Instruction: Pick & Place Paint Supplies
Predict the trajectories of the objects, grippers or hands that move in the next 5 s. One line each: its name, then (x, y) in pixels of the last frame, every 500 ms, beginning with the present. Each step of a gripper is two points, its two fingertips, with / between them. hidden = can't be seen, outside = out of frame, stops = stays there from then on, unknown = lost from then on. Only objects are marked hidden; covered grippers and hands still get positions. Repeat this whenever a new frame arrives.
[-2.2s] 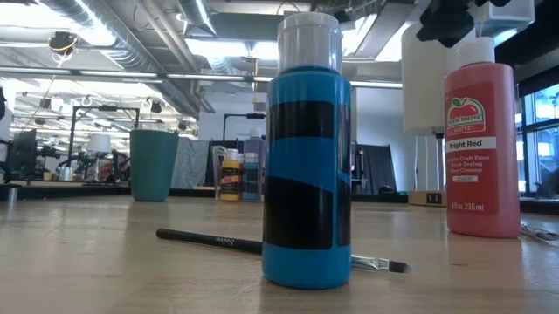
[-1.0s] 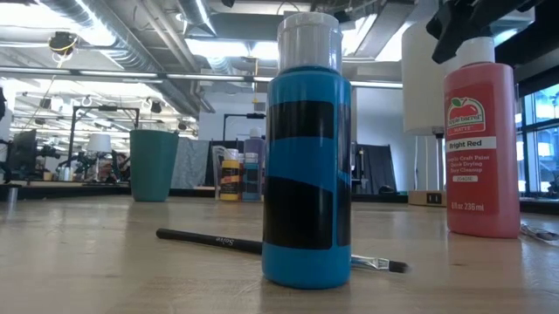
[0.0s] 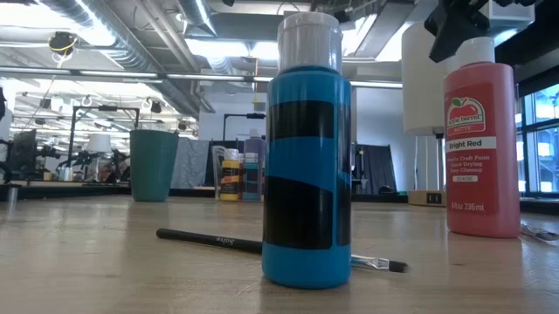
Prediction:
red paint bottle: (481, 141) (481, 141) (481, 141) (481, 141) (479, 142) (476, 142) (449, 112) (369, 37) (335, 69) hidden hidden
robot's left gripper: outside outside outside outside outside outside outside (264, 2)/outside (236, 5)/outside (227, 17)/(227, 14) (225, 20)/(225, 17)
robot's right gripper: outside/(434, 57) outside/(424, 18) outside/(437, 52) (478, 26)/(435, 76) (483, 105)/(440, 128) (476, 119)/(446, 135) (445, 87)/(432, 98) (360, 18)/(362, 28) (324, 57)/(330, 64) (316, 110)/(323, 112) (313, 126)/(322, 128)

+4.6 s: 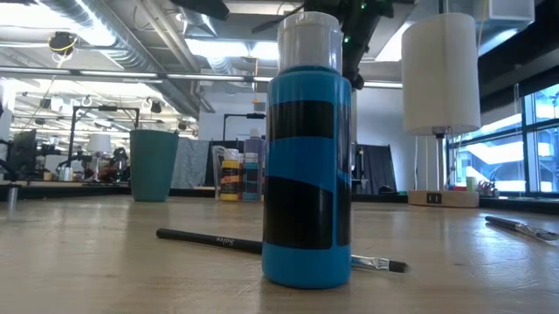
robot's left gripper: (227, 17)/(227, 14) (224, 20)/(224, 18) (222, 23)/(222, 20) (222, 22)/(221, 18) (222, 22)/(221, 18) (221, 22)/(220, 19) (221, 23)/(220, 19) (221, 22)/(220, 19) (221, 22)/(220, 19) (227, 14)/(227, 10) (231, 7)/(232, 0)
robot's right gripper: (316, 113)/(324, 115) (313, 126)/(322, 129) (315, 138)/(324, 140) (314, 144)/(323, 147) (312, 155)/(322, 157) (312, 158)/(324, 161) (316, 151)/(327, 154) (323, 148)/(334, 151) (356, 120)/(365, 128) (446, 86)/(427, 103) (472, 80)/(430, 94)

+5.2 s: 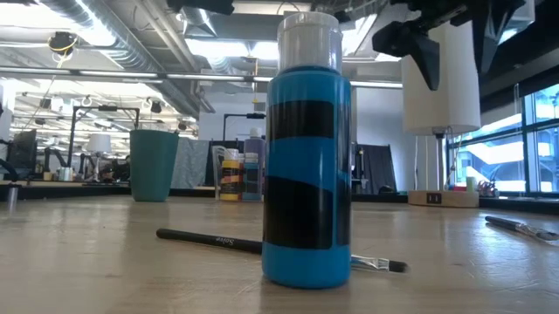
robot's left gripper: (232, 10)/(232, 1) (255, 13)/(259, 1) outside outside outside outside outside outside outside stops
robot's right gripper: (481, 75)/(434, 91) (511, 117)/(452, 126) (535, 162)/(462, 160) (554, 153)/(464, 149) outside/(481, 176) outside/(492, 203) outside/(508, 242) outside/(514, 247) outside/(523, 249) outside/(536, 251) outside/(554, 254)

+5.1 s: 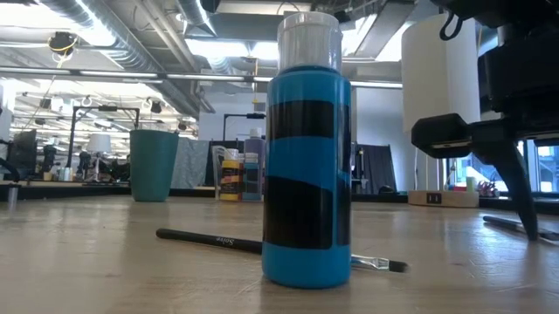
black paintbrush: (535, 232) (542, 232) (551, 232) (544, 211) (536, 190) hidden hidden hidden hidden hidden hidden
robot's right gripper: outside outside outside outside (537, 186)/(537, 186) outside outside outside outside outside outside

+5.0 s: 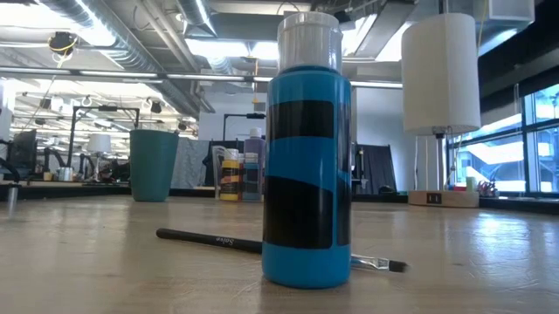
black paintbrush: hidden hidden hidden hidden hidden (165, 2) (166, 39) (158, 75) (154, 100) hidden hidden
robot's left gripper: outside outside outside outside outside outside (172, 59)/(174, 59) (163, 77)/(164, 76) (163, 97)/(164, 97) (165, 109)/(170, 108) (181, 48)/(184, 44)

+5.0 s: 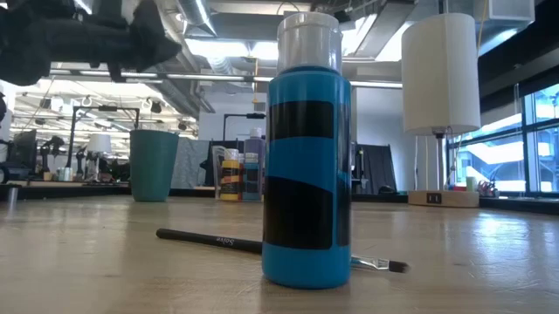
robot's left gripper: (181, 48)/(184, 44) (186, 35)/(192, 26) (196, 23)/(194, 4) (198, 29)/(196, 10) (201, 35)/(196, 14) (201, 35)/(194, 9) (200, 27)/outside (200, 27)/outside (200, 27)/outside (201, 32)/(189, 4) (204, 57)/(193, 31)
robot's right gripper: outside outside outside/(368, 5) outside/(527, 50) outside outside outside outside outside outside (488, 6)/(473, 19)

